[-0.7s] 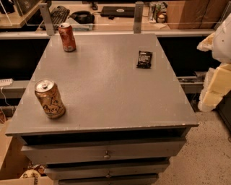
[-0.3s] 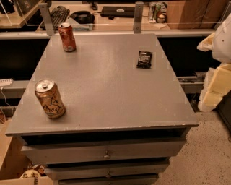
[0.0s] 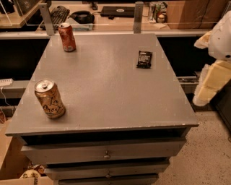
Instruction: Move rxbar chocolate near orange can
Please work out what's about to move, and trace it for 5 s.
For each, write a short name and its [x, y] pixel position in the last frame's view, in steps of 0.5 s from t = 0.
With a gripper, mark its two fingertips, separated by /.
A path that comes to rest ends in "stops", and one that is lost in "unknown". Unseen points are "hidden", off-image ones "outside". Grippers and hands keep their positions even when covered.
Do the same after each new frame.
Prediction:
black rxbar chocolate bar: [145, 60] [145, 60] [145, 60] [145, 60] [145, 60] [145, 60] [144, 61] [143, 61] [139, 58] [132, 57] [123, 65]
robot gripper with yellow fingers: [198, 102]/[195, 45] [176, 86]/[180, 39] [159, 71]/[170, 34] [151, 65]/[165, 35] [145, 64]/[160, 38] [141, 66]/[156, 44] [141, 66]/[150, 49] [140, 66]/[145, 53] [138, 63]/[140, 51] [132, 62]/[133, 50] [123, 70]/[123, 57]

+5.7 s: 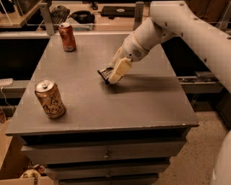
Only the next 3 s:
black rxbar chocolate bar: [110, 76] [99, 83] [88, 90] [78, 94] [75, 95] stops
robot gripper with yellow fingers: [112, 81]/[110, 67] [102, 88]/[99, 74] [91, 96]/[88, 80] [81, 100]/[78, 83] [77, 98]/[74, 77] [94, 88]/[91, 59] [112, 78]/[109, 40]

